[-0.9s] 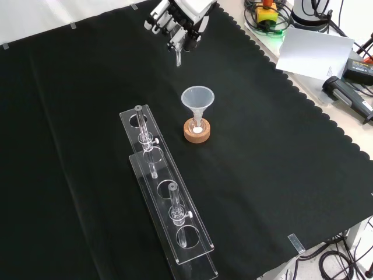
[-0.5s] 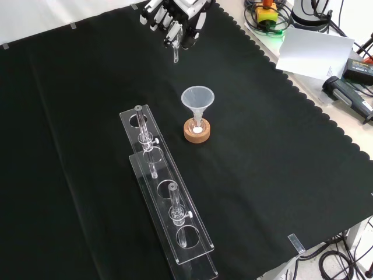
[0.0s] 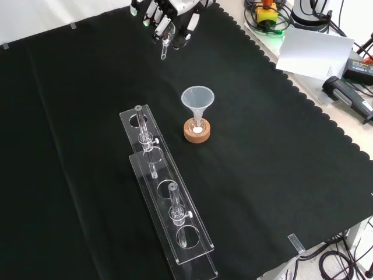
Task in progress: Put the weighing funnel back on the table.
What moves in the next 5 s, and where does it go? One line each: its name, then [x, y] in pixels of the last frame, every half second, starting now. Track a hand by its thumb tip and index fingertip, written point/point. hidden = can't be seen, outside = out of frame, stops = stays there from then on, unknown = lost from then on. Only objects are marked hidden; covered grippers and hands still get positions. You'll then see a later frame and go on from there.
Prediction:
small glass weighing funnel: [167, 38] [161, 39] [142, 23] [122, 7] [110, 0] [122, 40] [119, 38] [124, 41] [128, 51] [131, 64] [133, 77]
five-fingered robot hand: [177, 47]/[156, 40] [170, 50]/[149, 40] [155, 31]/[139, 24] [140, 12]/[129, 8] [128, 1]/[119, 0] [133, 47]/[111, 44] [130, 45]/[108, 43] [135, 48]/[112, 45] [139, 57]/[118, 55] [142, 70]/[121, 68] [143, 82]/[123, 82]

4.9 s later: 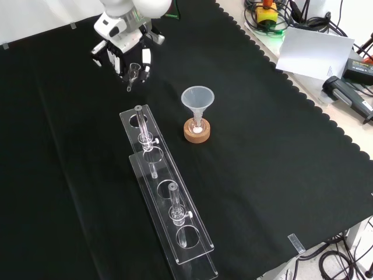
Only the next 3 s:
small glass weighing funnel: [133, 75] [132, 83] [134, 90] [136, 97] [136, 99] stops
five-fingered robot hand: [143, 80]/[124, 80] [142, 87]/[123, 88] [143, 94]/[125, 95] [145, 100]/[127, 102] [149, 101]/[124, 103] [153, 101]/[120, 102] [156, 100]/[118, 102]

